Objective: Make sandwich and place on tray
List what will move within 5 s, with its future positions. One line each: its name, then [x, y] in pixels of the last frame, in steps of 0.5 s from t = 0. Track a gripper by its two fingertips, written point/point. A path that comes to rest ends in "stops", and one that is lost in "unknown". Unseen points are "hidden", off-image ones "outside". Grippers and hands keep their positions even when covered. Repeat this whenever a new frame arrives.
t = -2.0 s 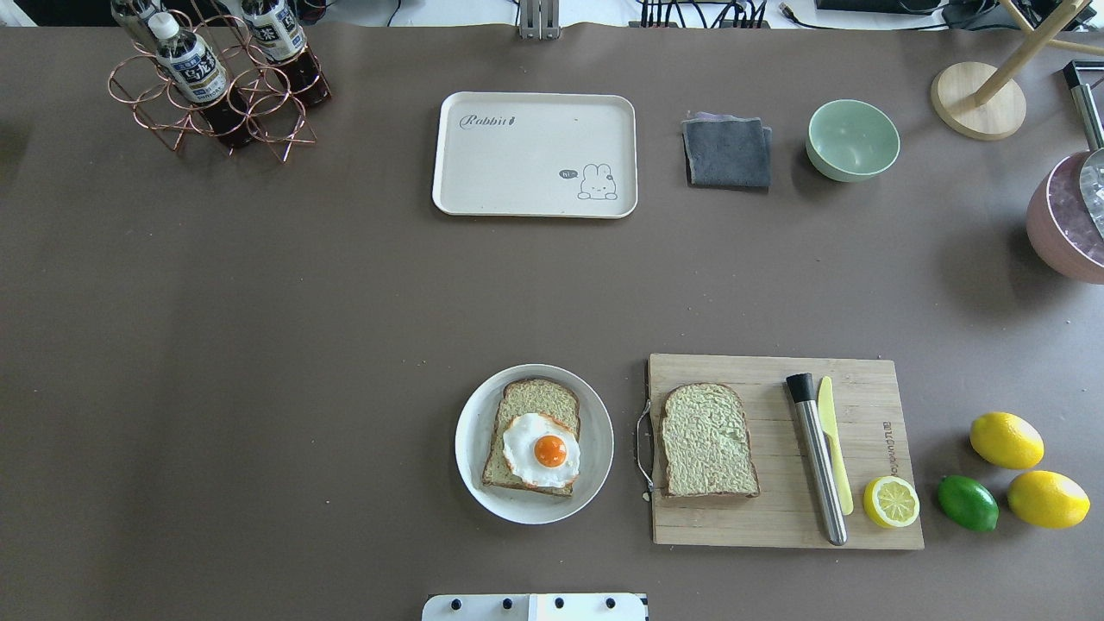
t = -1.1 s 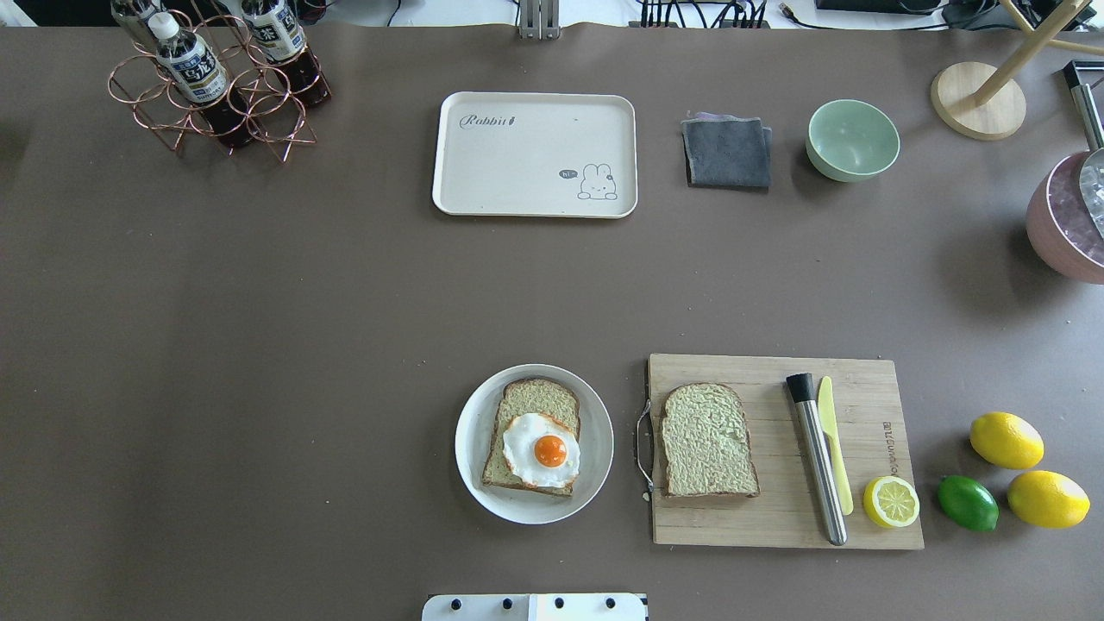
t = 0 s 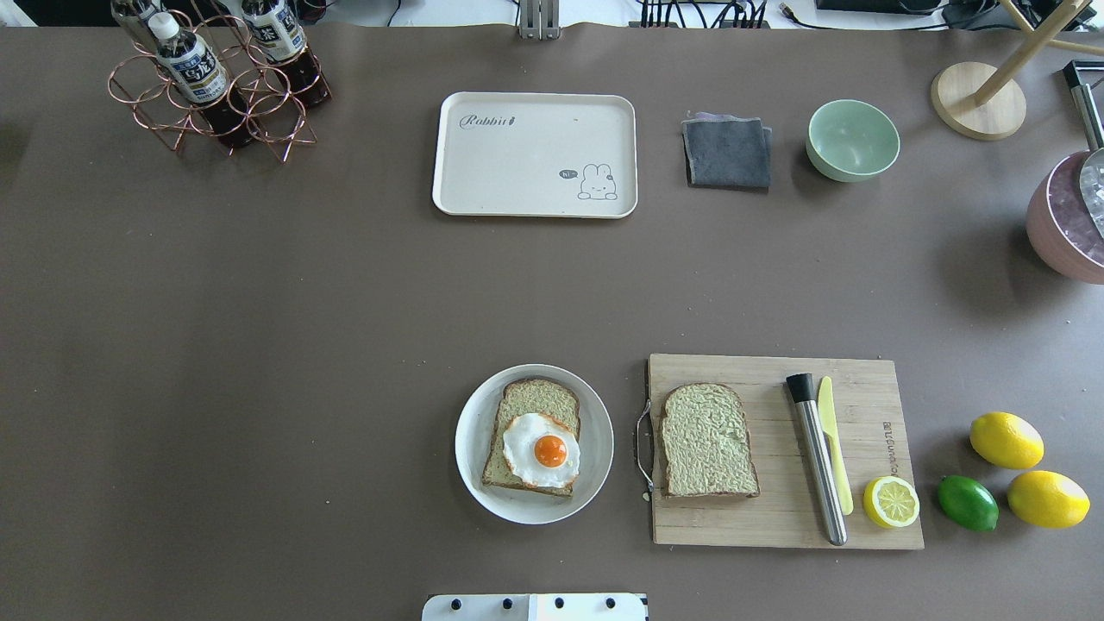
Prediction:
robot's left gripper: outside outside [74, 160]/[126, 181] [264, 228]/[323, 237] [347, 274]/[407, 281] [368, 289]/[429, 297] stops
robot's right gripper: outside outside [1068, 220]/outside [898, 257]/[969, 266] [811, 348]/[876, 357] [755, 425]/[817, 429] [737, 480]/[789, 479] [724, 480]/[768, 479] [727, 452]/[772, 453] [719, 447]/[764, 449] [717, 452]/[762, 454]

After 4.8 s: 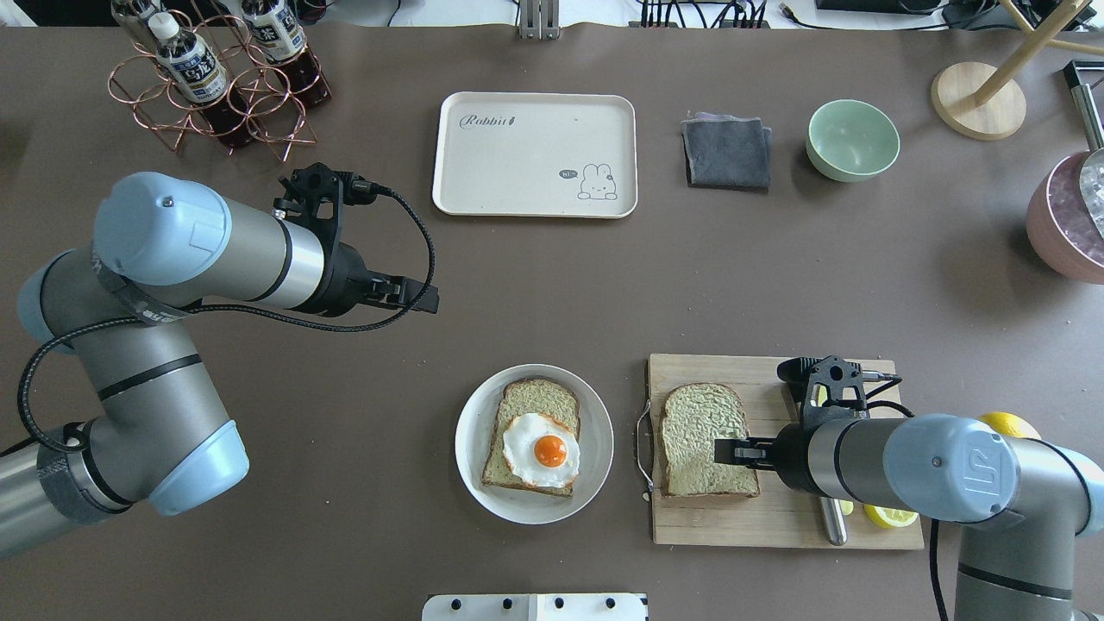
plain bread slice: [707, 442] [708, 442] [710, 441] [693, 438] [658, 433] [582, 425] [544, 423] [530, 425] stops
robot's right gripper: [717, 448]/[762, 451] [716, 457]/[758, 459] [722, 465]/[738, 466] [722, 463]/[730, 463] [683, 459]/[692, 460] [603, 451]/[610, 451] [559, 448]/[566, 449] [543, 449]/[550, 450] [548, 453]/[554, 454] [539, 441]/[577, 447] [597, 384]/[667, 396]

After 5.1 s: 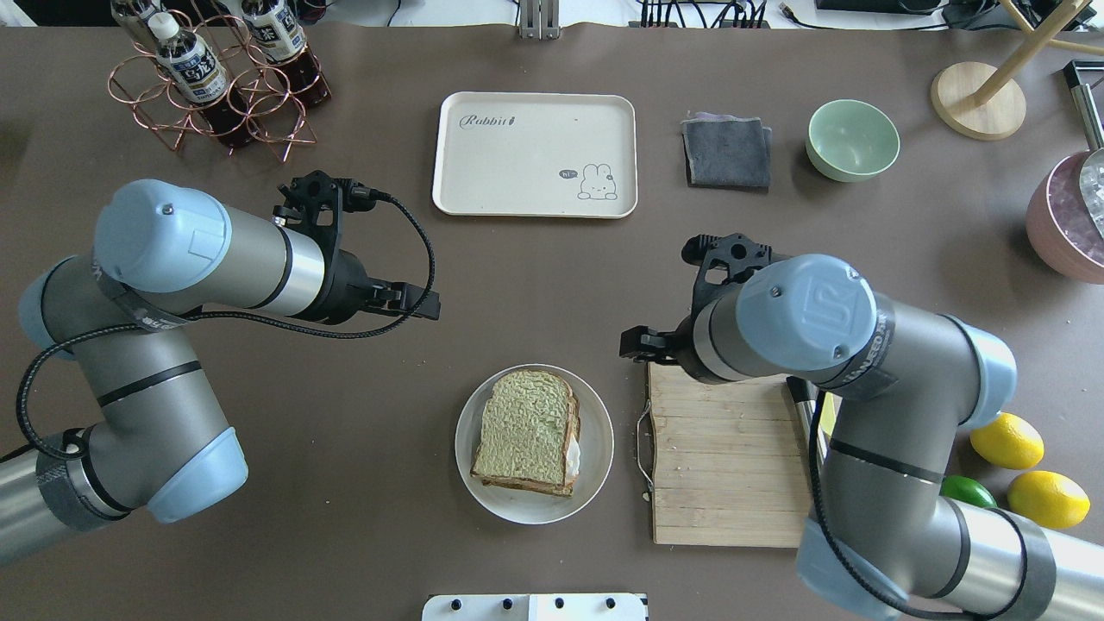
plain bread slice: [524, 430] [524, 430] [524, 430] [524, 430] [524, 430] [524, 430] [524, 430] [527, 430] [531, 426] [530, 354] [538, 266]
round white plate: [535, 443] [535, 443] [535, 443] [535, 443] [535, 443] [535, 443] [535, 443] [537, 443] [539, 438] [540, 367] [544, 280]
egg-topped bread slice: [533, 438] [533, 438] [533, 438] [533, 438] [533, 438] [533, 438] [533, 438] [535, 438] [538, 433] [537, 364] [542, 278]
fried egg: [542, 450] [542, 450] [542, 450] [542, 450] [542, 450] [542, 450] [542, 450] [543, 450] [546, 444] [547, 372] [551, 285]
robot's left gripper: [375, 305]/[436, 312] [391, 346]/[452, 348] [408, 395]/[470, 388] [420, 432]/[482, 425] [422, 427]/[481, 423] [430, 425]/[467, 423] [437, 438]/[472, 435] [456, 444]/[470, 443] [464, 431]/[466, 431] [463, 373]/[464, 373] [475, 277]/[476, 277]
robot's right gripper: [629, 362]/[700, 372] [812, 286]/[884, 282] [961, 253]/[1037, 246] [1000, 242]/[1078, 236] [1014, 244]/[1093, 237] [1017, 244]/[1095, 236] [1019, 246]/[1098, 238] [1025, 251]/[1102, 243] [1043, 254]/outside outside outside

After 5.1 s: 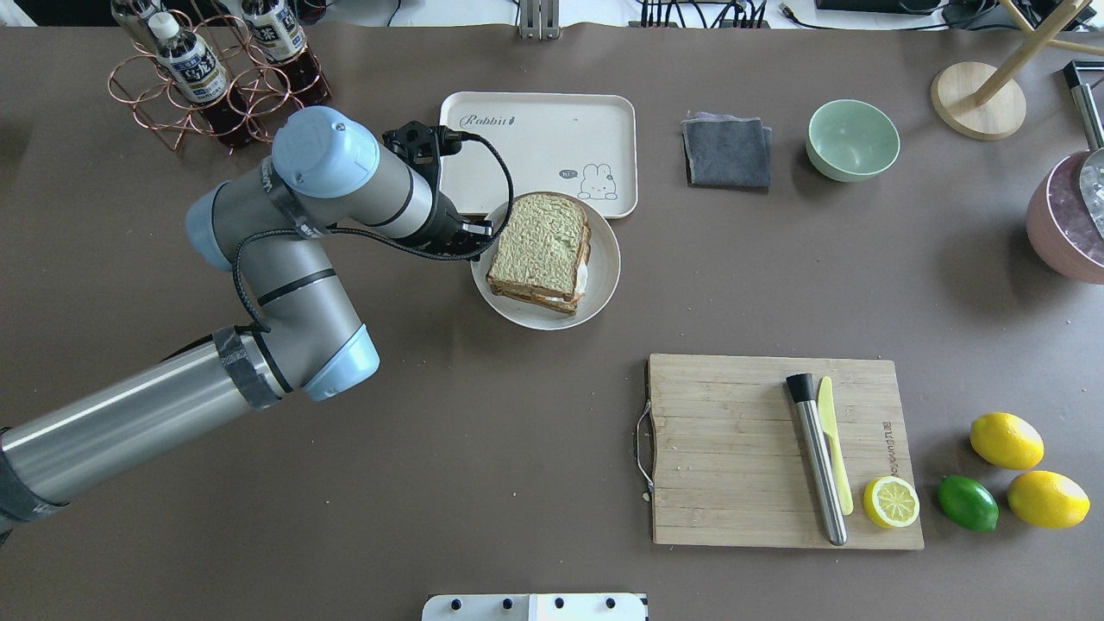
plain bread slice: [540, 247] [533, 156] [539, 121] [546, 136] stops
round white plate: [545, 260] [539, 168] [544, 133] [551, 149] stops
egg-topped bread slice: [543, 259] [537, 168] [543, 135] [549, 149] stops
fried egg: [552, 266] [544, 175] [550, 142] [557, 156] stops
robot's left gripper: [474, 254]/[476, 254] [470, 158]/[472, 158] [482, 126]/[483, 126] [489, 132]/[505, 134] [404, 128]/[460, 130] [257, 152]/[314, 153] outside/[51, 168] outside outside outside outside

